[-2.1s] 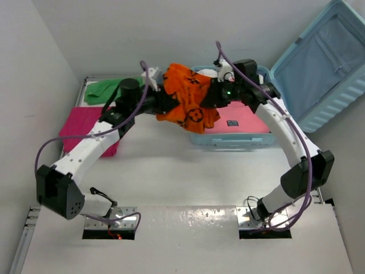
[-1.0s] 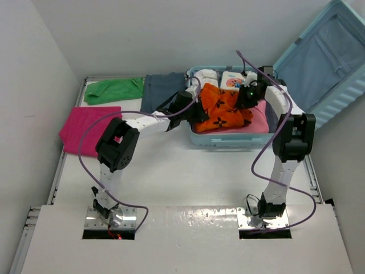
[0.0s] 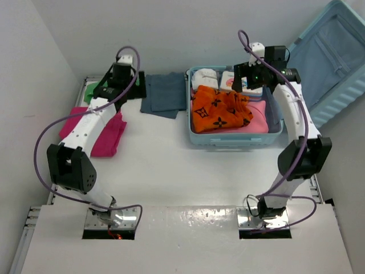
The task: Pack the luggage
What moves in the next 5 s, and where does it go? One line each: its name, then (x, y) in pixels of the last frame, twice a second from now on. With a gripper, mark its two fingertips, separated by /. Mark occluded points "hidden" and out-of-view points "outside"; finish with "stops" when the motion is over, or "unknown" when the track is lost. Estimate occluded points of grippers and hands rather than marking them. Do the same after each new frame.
magenta folded cloth: (92, 131) (92, 131) (99, 131) (137, 132) (137, 132) (137, 132) (136, 135) (156, 114) (187, 80) (241, 96) (247, 104)
robot's left gripper: (121, 92)/(142, 91) (104, 138)/(122, 140) (120, 134)/(121, 134) (130, 125)/(144, 116) (101, 129)/(116, 121) (103, 138)/(117, 130) (116, 139)/(127, 133) (121, 133)/(122, 133) (172, 87)/(172, 88) (225, 99)/(226, 99) (230, 103)/(233, 104)
robot's right gripper: (233, 87)/(251, 82) (193, 123)/(208, 119) (184, 120)/(198, 119) (168, 118)/(182, 120) (158, 131)/(175, 133) (156, 133)/(172, 136) (146, 135)/(154, 136) (149, 131)/(151, 131) (204, 82)/(206, 81) (256, 99)/(259, 100) (258, 107)/(260, 107)

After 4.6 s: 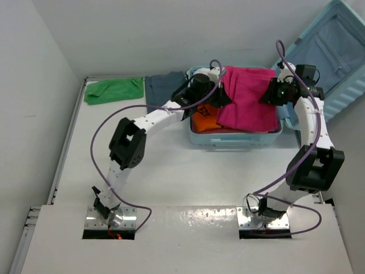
magenta folded cloth: (248, 99) (246, 105) (245, 106) stops
blue-grey folded cloth: (167, 94) (167, 94) (167, 94) (167, 94) (167, 94) (163, 100) (152, 117) (141, 130) (141, 132) (141, 135) (150, 116)
green towel: (113, 91) (113, 91) (113, 91) (113, 91) (113, 91) (112, 91) (109, 94) (104, 98) stops
robot's left gripper: (229, 99)/(230, 100) (224, 105)/(233, 108) (188, 78)/(204, 80) (145, 92)/(159, 87) (146, 105)/(159, 99) (151, 106)/(157, 104) (129, 134)/(129, 134) (123, 143)/(124, 143) (124, 147)/(124, 147) (127, 146)/(127, 146) (140, 115)/(140, 115)
robot's right gripper: (261, 100)/(263, 101) (255, 108)/(259, 108) (258, 87)/(275, 86) (225, 78)/(239, 77) (222, 89)/(236, 89) (218, 91)/(231, 91) (177, 125)/(190, 122) (154, 135)/(168, 135) (160, 138)/(174, 136) (150, 145)/(151, 145) (157, 115)/(157, 115)

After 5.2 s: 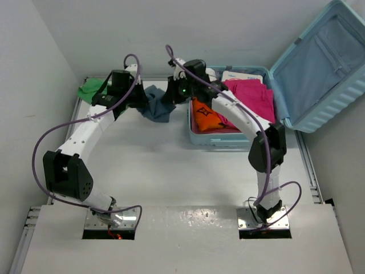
blue-grey folded cloth: (156, 104) (195, 83) (233, 73) (242, 86) stops
green towel: (104, 98) (104, 98) (104, 98) (104, 98) (104, 98) (106, 100) (109, 103) (123, 109) (139, 116) stops
robot's left gripper: (148, 101)/(148, 101) (182, 74)/(182, 74) (216, 71)/(216, 71) (208, 91)/(217, 94) (115, 71)/(132, 73) (113, 104)/(125, 107) (125, 110)/(125, 110) (150, 115)/(153, 113) (106, 89)/(118, 76) (73, 95)/(90, 82) (61, 97)/(80, 85)
robot's right gripper: (164, 100)/(164, 100) (205, 68)/(206, 68) (251, 64)/(252, 64) (263, 83)/(263, 83) (252, 91)/(268, 91) (255, 75)/(274, 73) (243, 81)/(260, 82) (196, 94)/(211, 95) (159, 102)/(177, 101) (152, 121)/(170, 120) (156, 127)/(170, 124)

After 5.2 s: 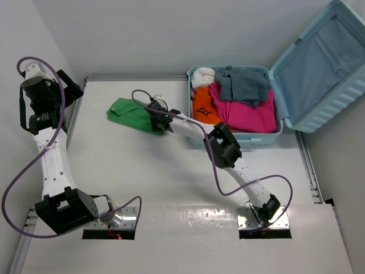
green towel: (139, 116) (147, 115) (166, 112) (188, 108) (225, 95) (238, 101) (238, 101) (238, 102) (238, 102) (238, 102) hidden
light blue suitcase: (277, 86) (277, 86) (277, 86) (277, 86) (277, 86) (277, 86) (277, 86) (277, 86) (276, 86) (244, 89) (237, 97)
robot's left gripper: (59, 99)/(78, 86) (61, 100)/(79, 87) (72, 95)/(90, 84) (82, 92)/(100, 83) (99, 92)/(116, 84) (104, 86)/(122, 79) (112, 84)/(130, 78) (112, 85)/(130, 78) (112, 85)/(130, 78) (112, 88)/(130, 80) (135, 102)/(150, 107)
robot's right gripper: (157, 127)/(165, 125) (160, 132)/(160, 132) (154, 113)/(155, 113) (209, 85)/(209, 85) (261, 87)/(262, 87) (270, 101)/(284, 92) (284, 33)/(310, 16) (362, 37)/outside outside (197, 91)/(208, 68) (239, 64)/(265, 52)

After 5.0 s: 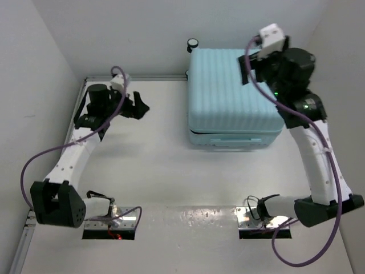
light blue suitcase: (237, 97) (237, 97) (237, 97) (237, 97) (237, 97) (237, 97) (236, 97) (235, 95) (228, 94) (217, 94) (208, 95)
robot's left gripper: (135, 102)/(150, 107) (206, 163)/(205, 174) (233, 153)/(233, 163) (232, 145)/(233, 155) (228, 144)/(229, 156) (230, 136)/(231, 149) (234, 139)/(234, 149) (233, 136)/(234, 139) (222, 136)/(222, 137) (206, 138)/(206, 138) (191, 139)/(191, 139)
robot's right gripper: (239, 64)/(266, 52) (291, 99)/(313, 100) (288, 118)/(306, 119) (287, 120)/(304, 120) (287, 120)/(305, 121) (286, 120)/(304, 120) (285, 121)/(302, 121) (281, 123)/(295, 123) (281, 126)/(289, 125) (277, 131)/(283, 128) (259, 141)/(263, 136)

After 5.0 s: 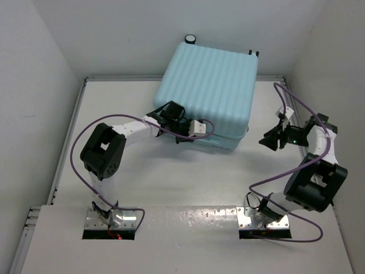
light blue suitcase: (208, 95) (208, 95) (208, 95) (208, 95) (208, 95) (208, 95) (207, 95) (204, 96) (201, 96) (188, 97) (184, 96)
robot's left gripper: (191, 139)/(191, 139) (191, 139)/(191, 140) (191, 139)/(191, 140) (191, 140)/(191, 140) (190, 140)/(191, 141) (190, 140)/(190, 141) (190, 140)/(190, 141) (191, 142)/(191, 144) (189, 143)/(189, 145) (184, 144)/(185, 147) (181, 143)/(183, 145)
robot's right gripper: (259, 141)/(263, 136) (252, 136)/(257, 129) (249, 132)/(252, 124) (246, 136)/(247, 127) (244, 130)/(245, 127) (243, 131)/(243, 130) (242, 141)/(242, 141) (227, 147)/(227, 146) (212, 141)/(212, 141) (189, 139)/(189, 139) (179, 135)/(179, 135)

